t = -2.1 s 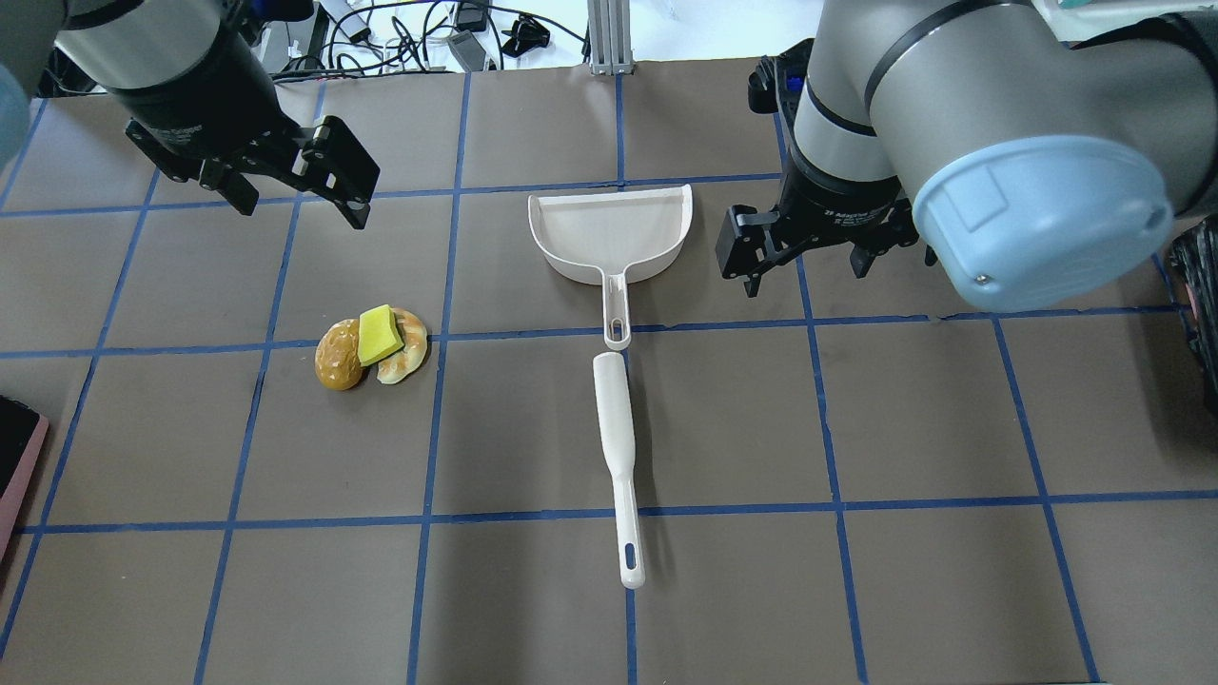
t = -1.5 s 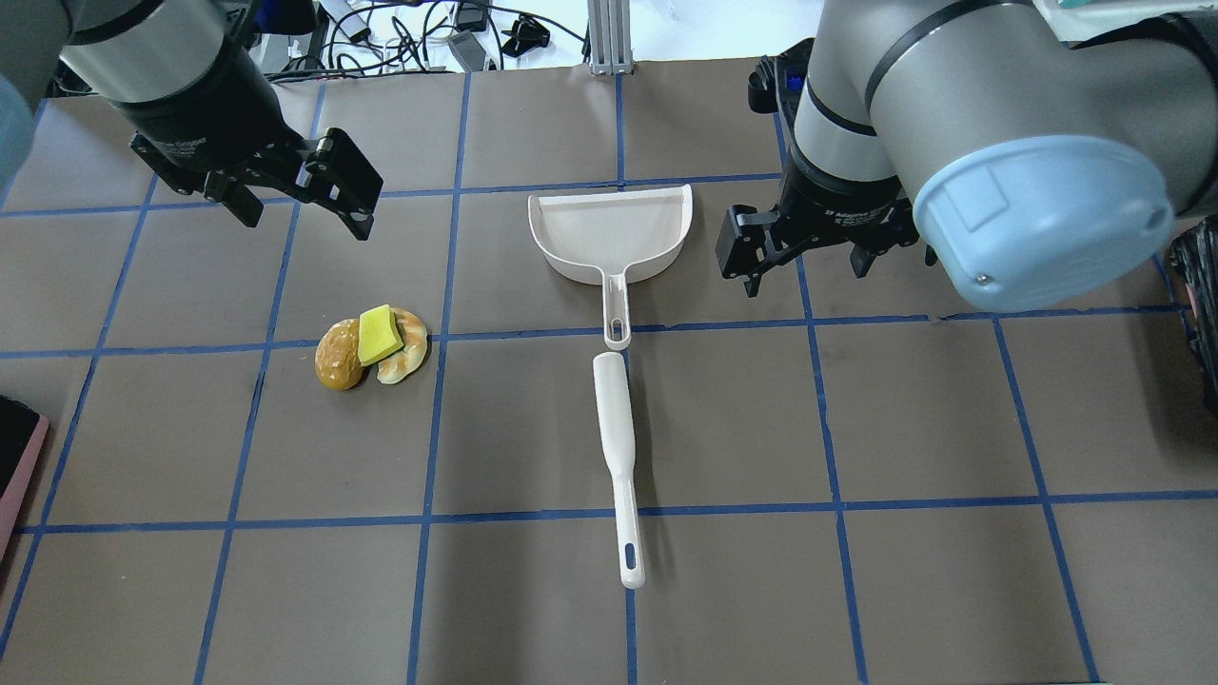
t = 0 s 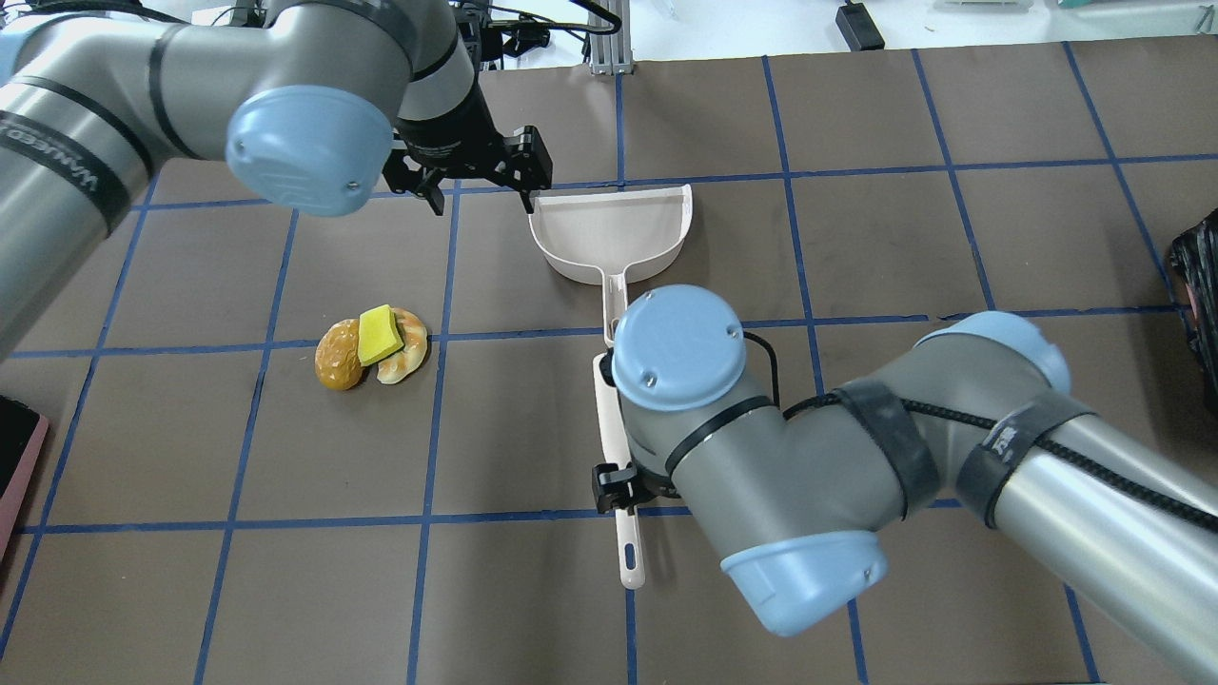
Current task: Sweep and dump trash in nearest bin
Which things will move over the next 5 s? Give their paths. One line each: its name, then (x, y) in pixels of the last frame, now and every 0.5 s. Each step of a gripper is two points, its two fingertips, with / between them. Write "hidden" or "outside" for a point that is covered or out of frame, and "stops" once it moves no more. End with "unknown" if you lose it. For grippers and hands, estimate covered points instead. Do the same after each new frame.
white dustpan: (611, 242) (611, 242) (611, 242) (617, 241) (630, 241) (642, 240) (633, 223) (598, 187) (476, 165) (332, 192) (212, 263)
white hand brush: (620, 464) (620, 464) (620, 464) (630, 467) (648, 471) (666, 475) (686, 475) (708, 469) (717, 457) (719, 449) (711, 438)
robot's left gripper: (448, 213)/(530, 211) (541, 244)/(617, 240) (579, 279)/(649, 285) (586, 305)/(653, 313) (596, 320)/(653, 326) (611, 328)/(645, 331) (615, 310)/(641, 312) (554, 249)/(580, 254) (394, 207)/(418, 217) (192, 224)/(207, 240) (51, 269)/(51, 291)
robot's right gripper: (634, 503)/(717, 482) (579, 556)/(654, 536) (589, 565)/(651, 546) (603, 562)/(649, 549) (616, 560)/(639, 553) (651, 576)/(675, 571) (690, 584)/(715, 583) (687, 570)/(712, 575) (690, 545)/(715, 551) (691, 539)/(716, 546) (679, 527)/(703, 535)

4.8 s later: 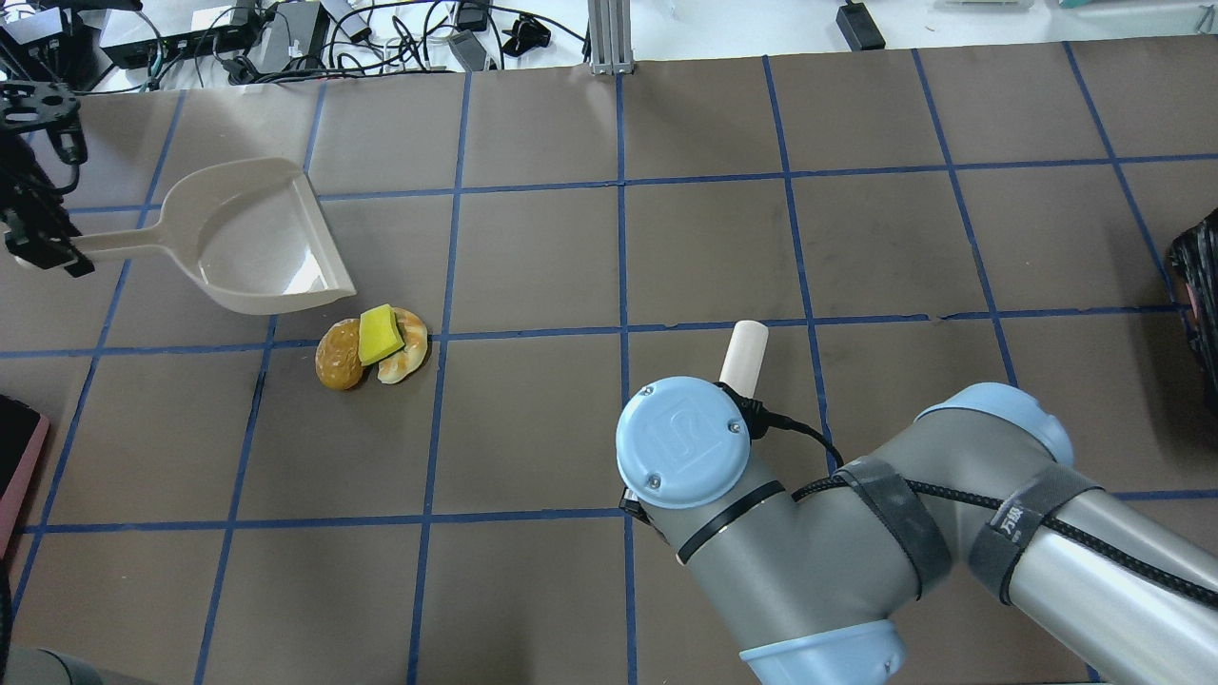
white dustpan: (236, 238) (177, 309) (185, 353) (195, 361) (215, 357) (225, 352) stops
white hand brush: (719, 443) (681, 425) (583, 396) (520, 395) (423, 390) (399, 386) (390, 392) (386, 394) (379, 392) (368, 390) (296, 409)
yellow sponge block: (379, 333) (379, 333) (379, 333) (379, 333) (379, 333) (379, 333) hidden hidden hidden (353, 314) (260, 320)
golden brown bread roll: (341, 354) (341, 354) (341, 354) (341, 354) (341, 354) (341, 354) (341, 354) (341, 354) (333, 350) (322, 345) (249, 362)
pale striped croissant: (403, 346) (403, 346) (403, 346) hidden (403, 346) hidden hidden hidden hidden (374, 330) (282, 328)
robot's left gripper: (87, 255)/(91, 276) (32, 292)/(25, 315) (55, 314)/(44, 337) (83, 337)/(71, 359) (93, 339)/(83, 361) (101, 336)/(92, 357) stops
robot's right gripper: (684, 530)/(709, 538) (649, 506)/(673, 514) (544, 479)/(567, 485) (442, 476)/(461, 485) (369, 480)/(387, 491) (342, 473)/(359, 483) (329, 498)/(346, 509) (321, 510)/(337, 522) (319, 503)/(337, 511) (302, 489)/(323, 493) (282, 491)/(305, 488)

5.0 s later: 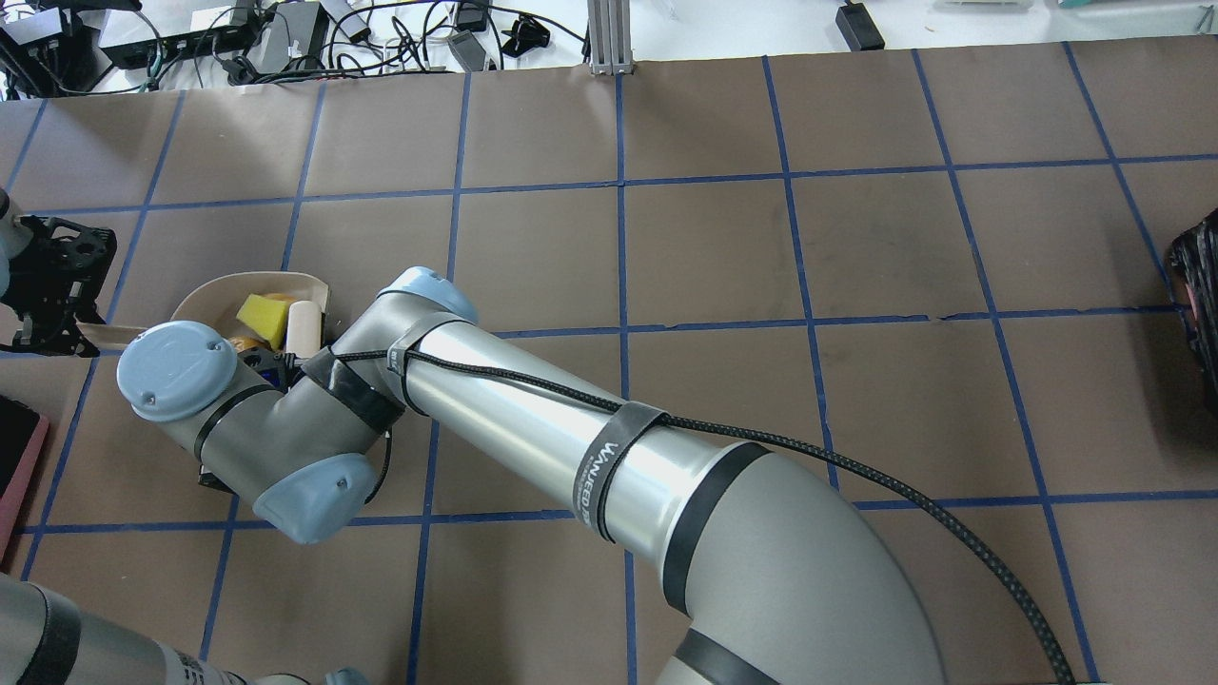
white dustpan: (226, 348) (226, 348) (228, 346) (230, 344) (181, 303) (80, 281) (6, 317) hidden hidden hidden hidden
white hand brush: (297, 409) (285, 414) (342, 401) (407, 385) (535, 411) (622, 434) (626, 455) (622, 478) stops
yellow sponge block: (263, 320) (225, 328) (227, 327) (234, 324) (181, 286) (72, 264) hidden hidden hidden hidden hidden
golden brown bread roll: (249, 362) hidden hidden (223, 379) (174, 346) (70, 329) hidden hidden hidden hidden hidden
pale striped croissant: (284, 327) (247, 336) (248, 336) (253, 335) (208, 295) (106, 275) (8, 304) hidden hidden hidden hidden
robot's left gripper: (107, 337)/(98, 358) (107, 336)/(98, 358) (109, 337)/(101, 358) (114, 326)/(107, 348) (78, 309)/(72, 331) outside outside outside outside outside outside
robot's right gripper: (282, 491)/(305, 489) (289, 492)/(311, 484) (308, 478)/(332, 474) (406, 462)/(430, 463) (531, 490)/(554, 491) (609, 518)/(633, 519) (615, 552)/(639, 553) (613, 572)/(637, 571) stops

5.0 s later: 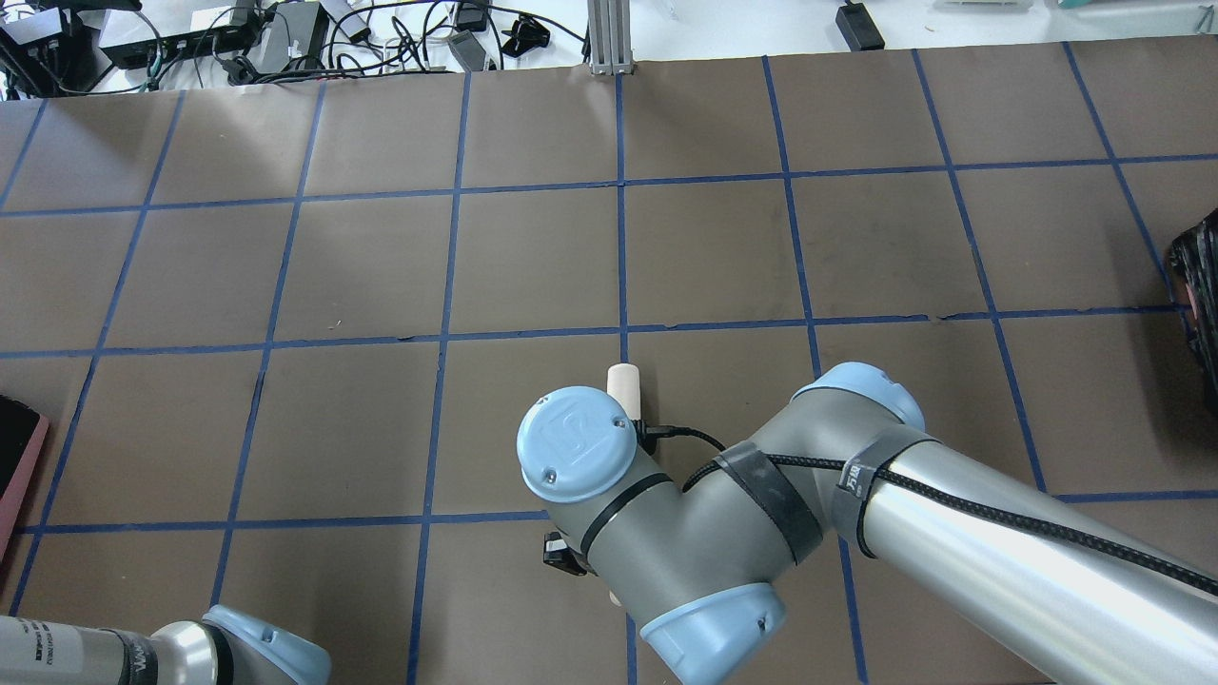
white dustpan: hidden hidden hidden hidden hidden (5, 240) (182, 173) (320, 164) (422, 162) (461, 169) (515, 180)
robot's left gripper: outside outside outside outside outside outside (35, 202)/(53, 222) (224, 211)/(248, 223) (348, 224)/(375, 231) (378, 229)/(405, 234) (458, 244)/(485, 247)
robot's right gripper: (612, 573)/(636, 573) (609, 575)/(633, 574) (606, 580)/(631, 579) (610, 580)/(634, 580) (611, 582)/(635, 582) (607, 581)/(641, 581) (593, 577)/(654, 576) (595, 576)/(652, 575) (598, 528)/(660, 528) (641, 456)/(713, 453) (728, 381)/(805, 371)

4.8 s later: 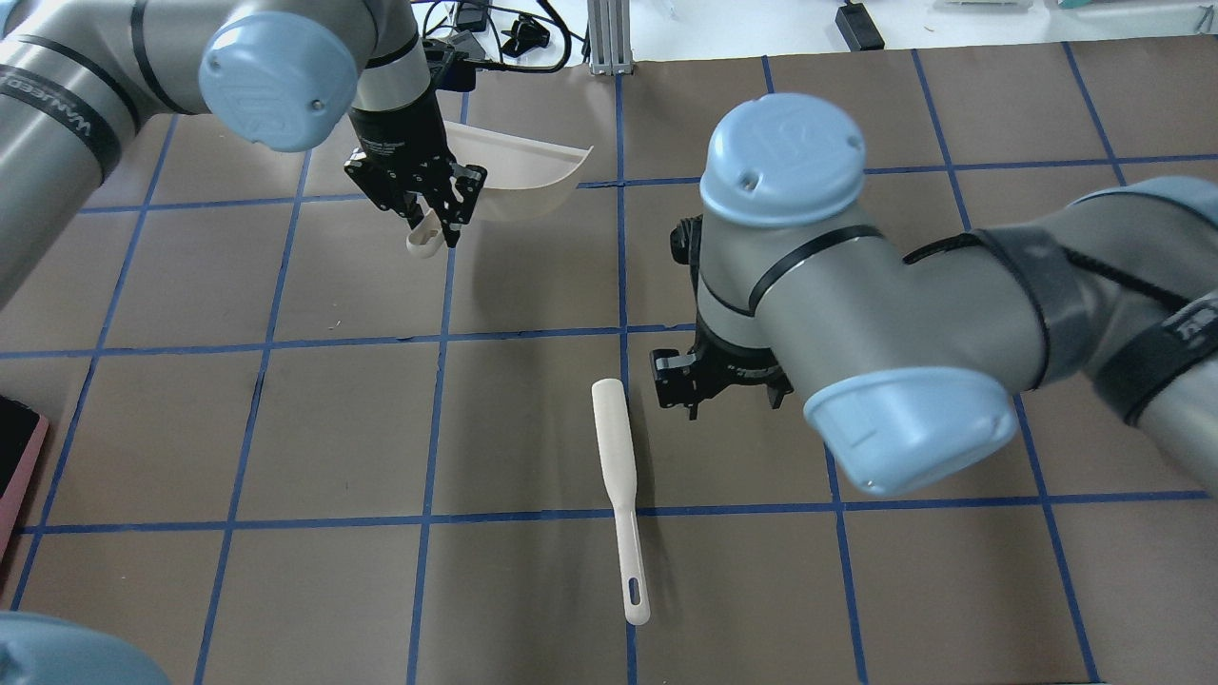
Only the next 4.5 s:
white dustpan: (493, 175) (560, 190) (603, 206) (629, 222) (638, 235) stops
robot's left gripper: (429, 240)/(456, 244) (514, 257)/(542, 259) (571, 275)/(597, 278) (597, 292)/(623, 295) (615, 311)/(643, 311) (597, 312)/(663, 309) (545, 247)/(622, 242) (392, 174)/(477, 177) (261, 194)/(356, 200) (247, 226)/(345, 232)
robot's right gripper: (693, 410)/(769, 401) (804, 326)/(883, 312) (869, 263)/(950, 250) (869, 240)/(952, 228) (862, 225)/(963, 209) (860, 235)/(959, 218) stops

